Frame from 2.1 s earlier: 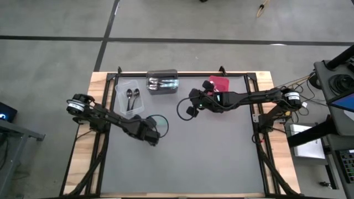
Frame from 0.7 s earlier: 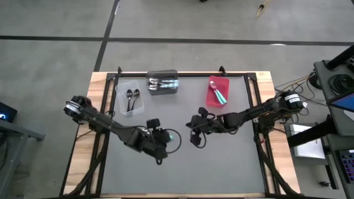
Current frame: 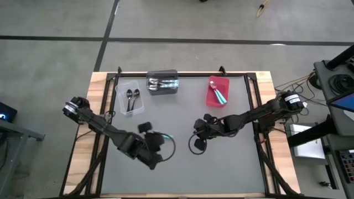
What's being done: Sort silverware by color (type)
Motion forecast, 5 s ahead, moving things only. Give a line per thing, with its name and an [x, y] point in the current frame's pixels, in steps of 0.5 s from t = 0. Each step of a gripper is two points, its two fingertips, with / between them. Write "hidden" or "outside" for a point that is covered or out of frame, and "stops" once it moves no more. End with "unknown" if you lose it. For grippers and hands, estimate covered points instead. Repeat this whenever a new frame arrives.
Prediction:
teal-handled spoon: [156, 133] [156, 133] [156, 133] [156, 133] [156, 133] [157, 133] [159, 134] [181, 117] [205, 98] [217, 90] [219, 91]
robot's left gripper: [164, 138]/[165, 142] [147, 131]/[150, 134] [140, 112]/[143, 115] [137, 109]/[140, 112] stops
robot's right gripper: [193, 133]/[193, 133] [177, 130]/[177, 130] [160, 130]/[160, 130] [155, 134]/[155, 134] [153, 134]/[153, 133] [155, 137]/[156, 132] [158, 136]/[158, 135] [181, 119]/[181, 118] [202, 97]/[203, 97] [217, 90]/[218, 89] [218, 91]/[219, 91]

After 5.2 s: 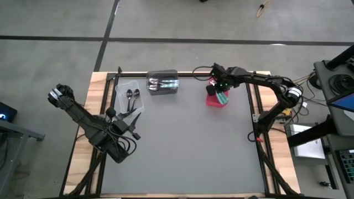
robot's left gripper: [137, 109]/[140, 112] [137, 109]/[140, 112] [137, 109]/[140, 112] [137, 109]/[141, 112] [138, 109]/[141, 112] [141, 111]/[144, 114] [138, 97]/[142, 100] [134, 88]/[136, 90] [128, 93]/[131, 94] [127, 95]/[129, 96] [146, 105]/[146, 108]
robot's right gripper: [218, 90]/[218, 90] [217, 92]/[217, 92] [217, 93]/[218, 92] [217, 93]/[218, 92] [215, 90]/[218, 89] [213, 86]/[216, 84] [207, 80]/[210, 77] [207, 80]/[210, 77] [207, 79]/[210, 77] [207, 79]/[209, 77] [206, 91]/[207, 89]

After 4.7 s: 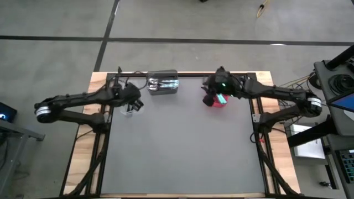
robot's left gripper: [131, 94]/[133, 95] [143, 107]/[143, 110] [139, 111]/[139, 114] [141, 117]/[140, 120] [142, 112]/[142, 115] stops
robot's right gripper: [201, 85]/[202, 83] [210, 95]/[211, 93] [219, 104]/[219, 102] [223, 108]/[223, 106] [221, 108]/[222, 106] [222, 109]/[222, 107] [222, 115]/[222, 113] stops

